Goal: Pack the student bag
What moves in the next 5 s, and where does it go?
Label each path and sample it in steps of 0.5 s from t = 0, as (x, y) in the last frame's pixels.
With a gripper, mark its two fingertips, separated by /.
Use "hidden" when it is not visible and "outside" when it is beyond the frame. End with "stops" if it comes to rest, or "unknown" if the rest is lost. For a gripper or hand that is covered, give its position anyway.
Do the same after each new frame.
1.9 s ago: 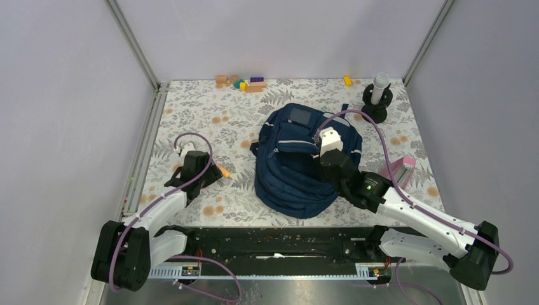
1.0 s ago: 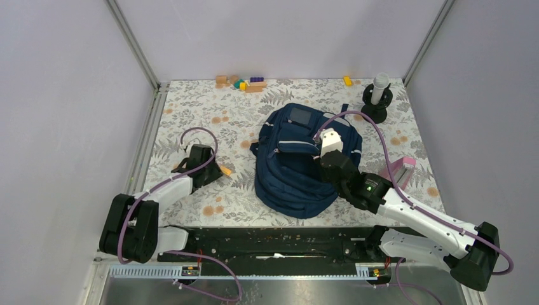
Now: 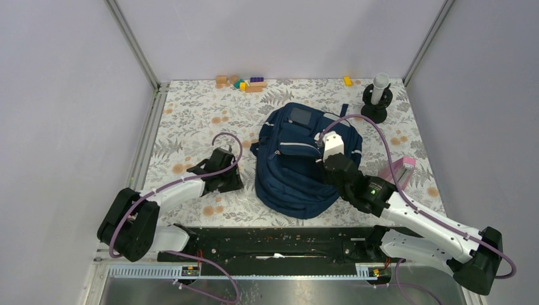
grey marker with orange cap: hidden hidden hidden hidden hidden hidden hidden (248, 174) (281, 183) (298, 184) (304, 171)
robot's left gripper: (235, 188)/(242, 186) (236, 188)/(248, 186) (229, 188)/(245, 185) (221, 191)/(236, 188) (225, 188)/(238, 185) (228, 186)/(236, 185) (229, 187)/(234, 187) (242, 181)/(246, 181) (280, 186)/(285, 187) (299, 188)/(304, 189) (305, 169)/(310, 168)

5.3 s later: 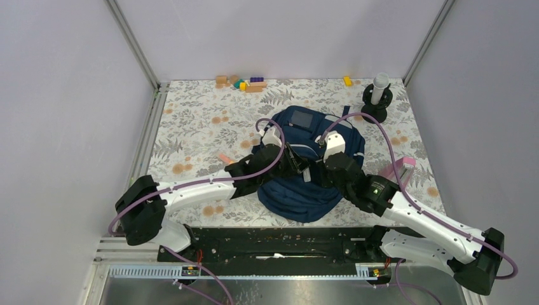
pink and orange highlighter: (228, 160) (228, 160) (228, 160) (228, 160) (229, 161) (231, 162) (232, 163) (232, 163) (232, 163) (237, 169) (241, 175)
robot's left gripper: (304, 164)/(307, 163) (305, 160)/(308, 158) (303, 161)/(312, 156) (296, 165)/(309, 161) (266, 169)/(284, 169) (220, 153)/(243, 147) (209, 164)/(232, 157) (215, 163)/(235, 158) (218, 164)/(236, 160) (225, 164)/(233, 163) (239, 173)/(244, 174)

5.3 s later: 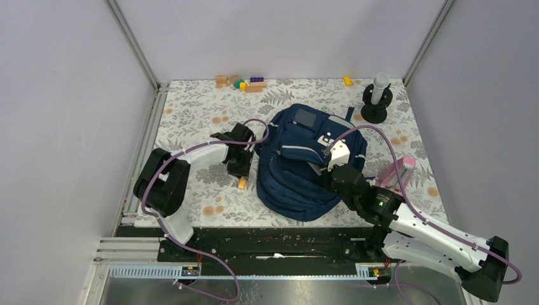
pink and orange highlighter: (243, 178) (243, 178) (243, 178) (243, 178) (253, 169) (274, 183) (296, 189) (305, 176) (305, 164) stops
robot's left gripper: (242, 178)/(247, 178) (237, 176)/(251, 178) (239, 181)/(249, 183) (241, 182)/(245, 183) (246, 169)/(250, 169) (270, 192)/(274, 193) (295, 202)/(298, 203) (304, 180)/(307, 180) (307, 166)/(310, 164) (306, 159)/(310, 157) (291, 161)/(309, 159)

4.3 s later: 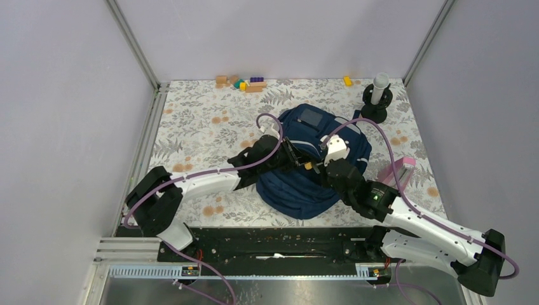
grey marker with orange cap: (313, 164) (314, 165) (315, 165) (320, 163) (325, 160) (326, 162) (326, 163) (326, 163) hidden hidden hidden
pink and orange highlighter: (304, 161) (306, 162) (307, 163) (311, 161) (316, 159) (316, 161) (316, 162) (316, 162) (311, 164) hidden hidden
robot's left gripper: (306, 160)/(309, 158) (298, 163)/(314, 157) (280, 161)/(298, 165) (254, 153)/(271, 166) (273, 138)/(284, 155) (283, 143)/(288, 157) (287, 144)/(291, 157) (286, 152)/(287, 154) (284, 154)/(284, 154) (271, 166)/(271, 167) (270, 165)/(270, 166)
robot's right gripper: (320, 167)/(320, 167) (321, 166)/(321, 166) (324, 168)/(324, 168) (325, 167)/(325, 167) (336, 160)/(336, 160) (335, 162)/(335, 162) (334, 164)/(334, 164) (334, 164)/(334, 164) (327, 169)/(327, 169) (315, 171)/(318, 170) (325, 162)/(345, 159)

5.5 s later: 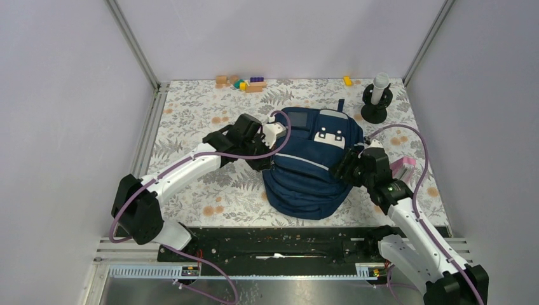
navy blue backpack: (310, 161) (306, 160) (296, 158) (288, 154) (284, 154) (285, 154) (286, 154) (286, 155) (287, 158) (291, 162) (293, 163)
robot's left gripper: (270, 167)/(271, 167) (268, 171)/(269, 171) (278, 178)/(278, 178) (287, 178)/(287, 178) (293, 177)/(294, 177) (294, 178)/(294, 178) (293, 180)/(293, 181) (293, 180)/(293, 181) (306, 189)/(307, 189) (321, 190)/(322, 190) (285, 170)/(305, 178)
robot's right gripper: (329, 168)/(341, 173) (331, 168)/(331, 169) (319, 167)/(319, 167) (305, 163)/(305, 163) (300, 161)/(317, 160) (314, 153)/(330, 155) (308, 142)/(319, 144) (314, 146)/(314, 146) (320, 149)/(320, 149) (325, 150)/(328, 150) (323, 174)/(336, 173)

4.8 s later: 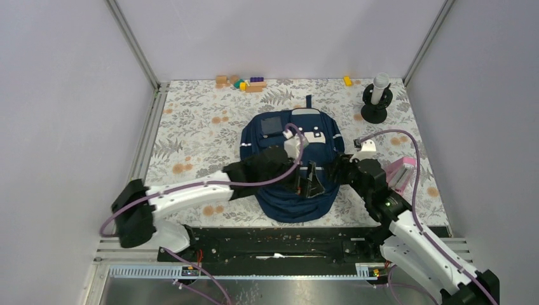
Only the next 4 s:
navy blue backpack: (292, 163) (294, 163) (294, 163) (294, 161) (293, 158) (292, 155) (289, 153) stops
robot's left gripper: (305, 180)/(323, 189) (252, 165)/(272, 166) (255, 168)/(271, 168) (266, 165)/(267, 165) (262, 161)/(264, 161) (261, 157)/(263, 157) (259, 155)/(261, 155) (241, 153)/(260, 152) (211, 136)/(236, 135)
robot's right gripper: (323, 165)/(337, 164) (315, 192)/(326, 187) (317, 188)/(322, 186) (324, 183)/(324, 183) (331, 177)/(331, 177) (332, 164)/(332, 164) (329, 154)/(329, 154) (324, 150)/(346, 141) (344, 153)/(369, 153)

